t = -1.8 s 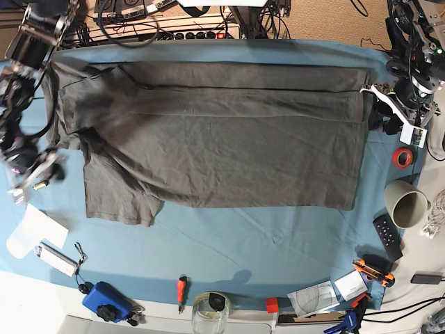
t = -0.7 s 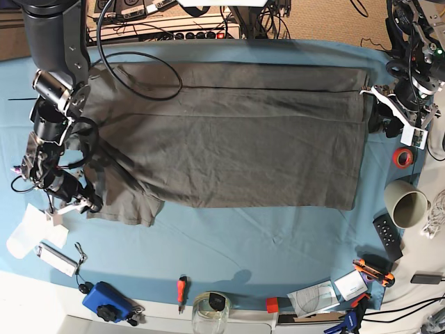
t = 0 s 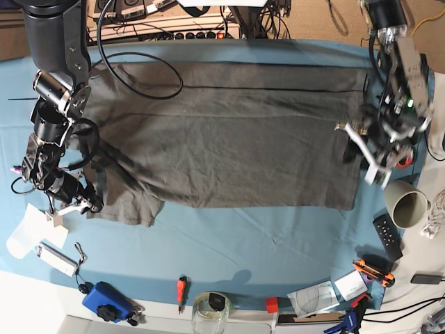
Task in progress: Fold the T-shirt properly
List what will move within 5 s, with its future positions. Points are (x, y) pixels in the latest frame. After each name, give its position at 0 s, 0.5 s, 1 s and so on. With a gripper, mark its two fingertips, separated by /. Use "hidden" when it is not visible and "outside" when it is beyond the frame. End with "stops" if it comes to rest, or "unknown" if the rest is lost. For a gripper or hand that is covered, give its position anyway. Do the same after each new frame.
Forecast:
gray T-shirt: (213, 136) (213, 136) (213, 136) (213, 136) (213, 136) (212, 136) (212, 134) (211, 131) (210, 127) (208, 120) (207, 117)
robot's left gripper: (361, 169)/(346, 164) (359, 199)/(340, 195) (359, 197)/(341, 198) (353, 201)/(340, 203) (346, 201)/(345, 201) (343, 199)/(342, 199) (342, 202)/(341, 202) (352, 195)/(351, 195) (354, 190)/(353, 190) (356, 173)/(355, 174) (358, 161)/(357, 161)
robot's right gripper: (104, 199)/(97, 194) (104, 198)/(97, 192) (105, 197)/(98, 192) (105, 197)/(98, 192) (101, 195)/(100, 195) (96, 201)/(95, 201) (92, 211)/(91, 211) (86, 197)/(85, 197) (80, 197)/(80, 197) (83, 187)/(82, 187) (84, 170)/(83, 170)

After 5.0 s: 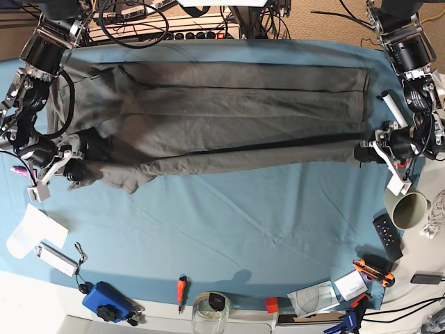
gray T-shirt: (207, 117) (207, 111) (207, 109) (207, 105) (207, 102) (207, 101) (207, 101) (207, 102) (206, 102) (206, 102) (197, 102)
robot's left gripper: (358, 161)/(357, 161) (357, 149)/(356, 149) (357, 143)/(356, 143) (370, 129)/(370, 128) (370, 123)/(369, 122) (369, 115)/(368, 115) (376, 114)/(361, 112) (371, 118)/(356, 114) (360, 116)/(346, 115) (345, 109)/(342, 109) (337, 115)/(335, 115)
robot's right gripper: (84, 170)/(83, 170) (69, 153)/(68, 153) (70, 146)/(69, 146) (72, 148)/(71, 148) (72, 120)/(71, 120) (64, 104)/(63, 104) (68, 100)/(61, 100) (73, 111)/(65, 111) (73, 112)/(65, 112) (73, 112)/(65, 112) (72, 116)/(65, 116)

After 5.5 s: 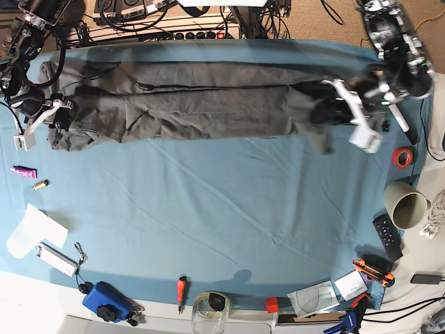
gray T-shirt: (189, 102) (170, 102) (158, 102) (154, 102) stops
robot's left gripper: (315, 125)/(312, 124) (225, 116)/(222, 114) (181, 107)/(178, 104) (170, 116)/(168, 113) (158, 112)/(156, 109) (165, 115)/(156, 100) (205, 120)/(196, 110) (267, 149)/(256, 144) (303, 140)/(293, 133) (298, 126)/(290, 118) (338, 104)/(329, 98)
robot's right gripper: (71, 118)/(63, 118) (67, 118)/(59, 118) (65, 120)/(57, 119) (65, 120)/(57, 119) (65, 120)/(57, 120) (63, 120)/(55, 119) (63, 122)/(55, 122) (63, 125)/(55, 125) (69, 138)/(61, 139) (70, 147)/(63, 146) (72, 147)/(60, 145)

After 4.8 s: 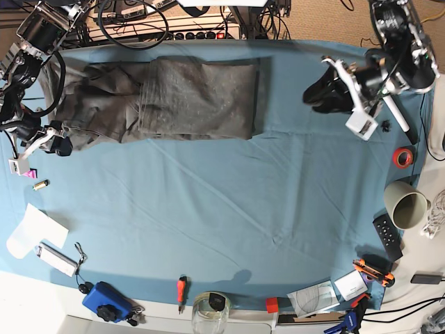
gray T-shirt: (151, 101) (151, 101) (151, 101) (151, 101) (151, 101) (151, 101) (152, 101) (153, 101) (152, 101) (136, 105) (118, 113)
robot's left gripper: (314, 111)/(305, 103) (365, 108)/(355, 102) stops
robot's right gripper: (72, 145)/(61, 144) (47, 147)/(38, 142) (38, 125)/(33, 119) (64, 117)/(59, 112) (62, 125)/(60, 120) (64, 123)/(61, 118) (76, 107)/(74, 101) (80, 103)/(79, 103) (84, 108)/(83, 108) (47, 125)/(46, 124) (41, 141)/(40, 141)

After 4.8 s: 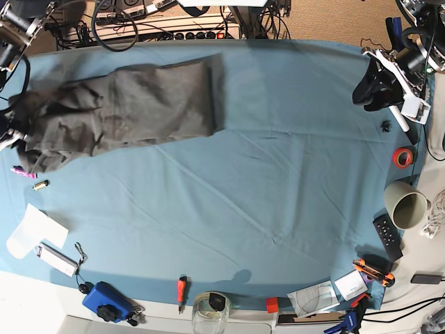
gray T-shirt: (116, 112) (121, 115) (125, 112) (125, 112) (125, 112) (126, 112) (133, 111) (145, 107) (150, 109) (153, 109) (154, 109)
robot's left gripper: (366, 109)/(356, 103) (366, 109)/(356, 103) (366, 109)/(356, 103) (366, 109)/(356, 103) (366, 109)/(356, 103) (366, 109)/(356, 103) (366, 109)/(356, 103) (408, 110)/(397, 107) (428, 107)/(418, 105) stops
robot's right gripper: (30, 139)/(29, 139) (47, 162)/(47, 161) (58, 122)/(57, 122) (57, 127)/(56, 127) (57, 127)/(56, 126) (63, 133)/(61, 134) (84, 123)/(82, 124) (128, 107)/(127, 108) (166, 110)/(164, 112) (189, 111)/(187, 112) (210, 123)/(205, 129)

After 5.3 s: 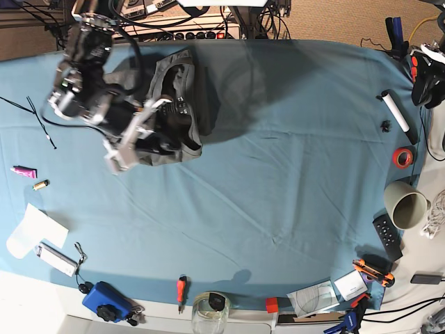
robot's left gripper: (428, 107)/(417, 105) (424, 106)/(413, 104) (424, 106)/(414, 104) (424, 106)/(413, 104) (424, 106)/(413, 104) (424, 106)/(413, 104) (423, 99)/(412, 97) (414, 48)/(404, 46) (399, 18)/(389, 17) outside outside
robot's right gripper: (180, 138)/(174, 142) (148, 121)/(143, 122) (151, 150)/(146, 153) (176, 137)/(172, 138) (171, 118)/(168, 120) (163, 106)/(158, 108) (98, 100)/(91, 103) (94, 42)/(87, 45) (91, 3)/(85, 4) outside outside

